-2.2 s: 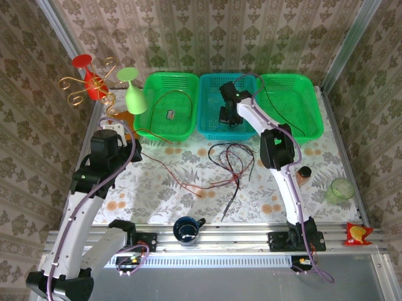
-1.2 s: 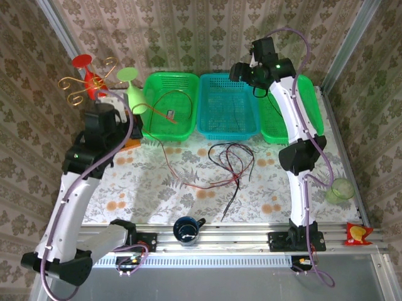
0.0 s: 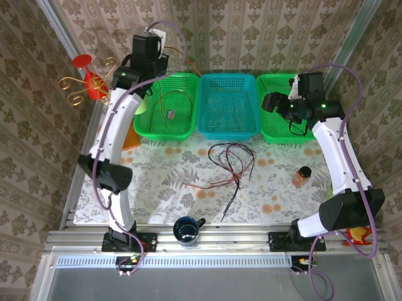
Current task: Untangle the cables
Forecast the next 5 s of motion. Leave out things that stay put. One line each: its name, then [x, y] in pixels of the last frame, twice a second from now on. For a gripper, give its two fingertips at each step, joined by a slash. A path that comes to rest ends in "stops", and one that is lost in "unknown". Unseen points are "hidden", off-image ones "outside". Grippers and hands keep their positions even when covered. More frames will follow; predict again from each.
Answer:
red cable: [163, 78] [167, 98] [168, 110] [168, 112] stops
robot's left gripper: [153, 57]/[153, 57] [156, 78]/[156, 78] [156, 89]/[156, 89] [163, 107]/[163, 107] [158, 101]/[170, 110] [167, 87]/[184, 98] [179, 125]/[196, 134] [186, 163]/[198, 171] [190, 183]/[197, 189] [201, 185]/[206, 192] [204, 187]/[206, 190]
robot's right gripper: [266, 104]/[285, 111] [267, 107]/[284, 114] [266, 108]/[283, 116] [265, 108]/[283, 116] [267, 109]/[284, 116] [258, 130]/[275, 137] [243, 170]/[254, 183] [236, 171]/[244, 185] [235, 167]/[244, 183] [249, 156]/[254, 173] [255, 160]/[260, 177]

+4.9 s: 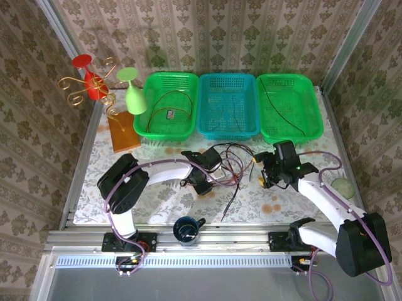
red cable: [224, 174] [224, 175] [224, 176] [223, 173] [220, 162] [220, 155] [221, 153] [221, 153] [223, 141] [227, 121] [228, 115]
thin blue cable: [235, 163] [235, 163] [235, 163] [237, 162] [239, 158] [239, 154] [239, 153] [239, 153] [245, 144] [256, 130] [261, 123]
robot's left gripper: [203, 186]/[205, 190] [206, 190]/[207, 192] [207, 191]/[207, 191] [208, 187]/[208, 187] [210, 164]/[210, 164] [218, 153]/[218, 153] [218, 150]/[218, 150] [219, 149]/[219, 149] [220, 145]/[220, 145] [215, 121]/[215, 121] [216, 127]/[218, 128]
robot's right gripper: [254, 161]/[260, 178] [256, 161]/[261, 178] [260, 158]/[264, 176] [261, 161]/[265, 179] [254, 156]/[258, 170] [248, 134]/[257, 140] [237, 137]/[248, 135] [228, 138]/[239, 136] [238, 130]/[238, 130] [256, 98]/[256, 98] [257, 90]/[258, 90]

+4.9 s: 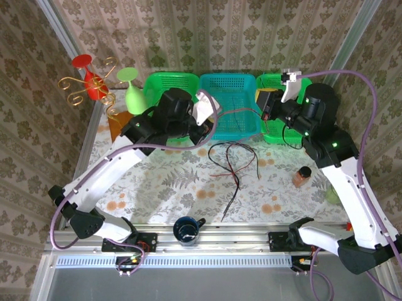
red cable: [227, 115] [230, 115] [226, 112] [226, 107] [206, 103] [191, 108] [180, 109] [171, 107] [163, 105] [160, 61] [188, 85]
thin blue cable: [261, 123] [260, 123] [269, 120] [284, 116] [295, 107] [300, 112] [303, 119] [307, 126] [310, 133] [319, 133] [322, 133]
robot's left gripper: [213, 123]/[213, 123] [222, 125]/[227, 133] [214, 122]/[215, 123] [186, 105]/[187, 106] [146, 98]/[147, 98] [108, 103]/[109, 103] [81, 112]/[82, 112] [82, 115]/[83, 114] [111, 95]/[111, 95] [138, 51]/[139, 51] [152, 58]/[153, 58]
robot's right gripper: [258, 91]/[258, 91] [256, 91]/[257, 91] [272, 92]/[272, 92] [292, 97]/[293, 97] [314, 102]/[314, 102] [331, 109]/[332, 109] [342, 112]/[343, 112] [348, 117]/[349, 117] [338, 114]/[339, 114] [336, 113]/[336, 114] [334, 113]/[335, 114]

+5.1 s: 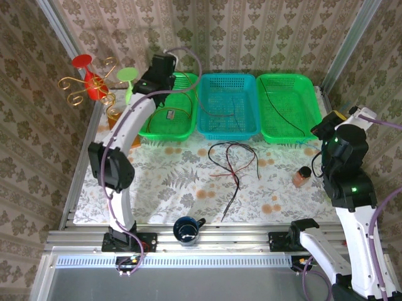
red cable: [195, 94] [174, 47] [172, 75] [180, 104] [178, 112] [172, 114] stops
thin blue cable: [322, 133] [321, 133] [319, 133] [317, 132] [311, 131] [293, 126] [284, 121] [286, 119] [280, 117] [279, 114] [281, 109]
robot's left gripper: [158, 74]/[158, 74] [144, 35]/[145, 35] [151, 57]/[151, 57] [166, 115]/[167, 115] [158, 106]/[176, 112] [182, 86]/[204, 99] [243, 124]/[249, 147] [272, 127]/[272, 142] [283, 132]/[283, 135] [271, 154]/[271, 154] [267, 156]/[267, 156]
robot's right gripper: [335, 113]/[336, 113] [336, 113]/[336, 113] [333, 112]/[333, 112] [333, 113]/[334, 113] [326, 113]/[327, 113] [301, 105]/[302, 106] [296, 98]/[296, 98] [297, 99]/[297, 99] [298, 99]/[298, 100] [301, 82]/[301, 82] [307, 66]/[307, 66]

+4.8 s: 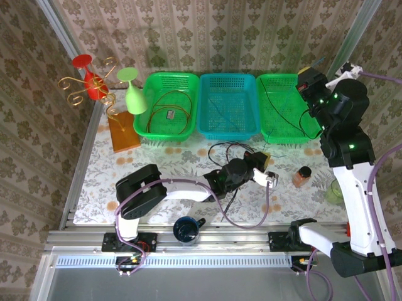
thin blue cable: [281, 110] [281, 108] [284, 95] [281, 91] [274, 68] [254, 81] [231, 103] [228, 114] [229, 118] stops
robot's left gripper: [268, 155]/[268, 155] [266, 157]/[266, 157] [264, 156]/[264, 158] [257, 146]/[257, 164] [208, 115]/[226, 134] [184, 135]/[205, 147] [176, 138]/[198, 148] [169, 144]/[193, 151] [165, 146]/[189, 152] [166, 154]/[189, 160] [172, 156]/[195, 162]
robot's right gripper: [304, 69]/[305, 70] [308, 61]/[308, 62] [309, 59]/[310, 60] [292, 64]/[293, 64] [289, 41]/[289, 42] [257, 38]/[258, 39] [234, 64]/[235, 64] [226, 115]/[232, 117] [233, 93]/[256, 96] [247, 163]/[262, 165] [237, 166]/[246, 172]

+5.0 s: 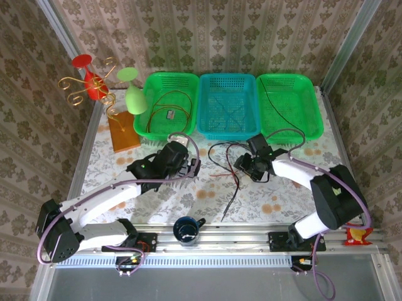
red cable: [235, 165] [235, 165] [235, 164] [237, 155] [240, 134] [241, 114] [242, 94] [239, 91] [230, 115] [235, 126] [235, 130]
black cable: [241, 161] [240, 161] [240, 161] [245, 154] [246, 130] [245, 109] [244, 88] [239, 85] [228, 109] [231, 120] [230, 126]
black cable: [227, 172] [227, 172] [227, 172] [227, 170] [231, 161] [229, 165] [228, 170] stops
robot's left gripper: [172, 156]/[195, 162] [171, 155]/[194, 161] [168, 154]/[192, 160] [161, 145]/[184, 148] [163, 143]/[185, 146] [164, 140]/[186, 145] [170, 139]/[191, 144] [178, 136]/[198, 142] [175, 124]/[194, 130] [186, 104]/[204, 111] [195, 102]/[211, 109]
robot's right gripper: [237, 167]/[246, 173] [240, 168]/[244, 173] [241, 164]/[241, 165] [246, 142]/[247, 142] [250, 106]/[250, 106] [248, 88]/[248, 89] [260, 54]/[260, 54] [248, 70]/[248, 70] [241, 101]/[241, 101] [245, 117]/[245, 117] [248, 117]/[248, 117]

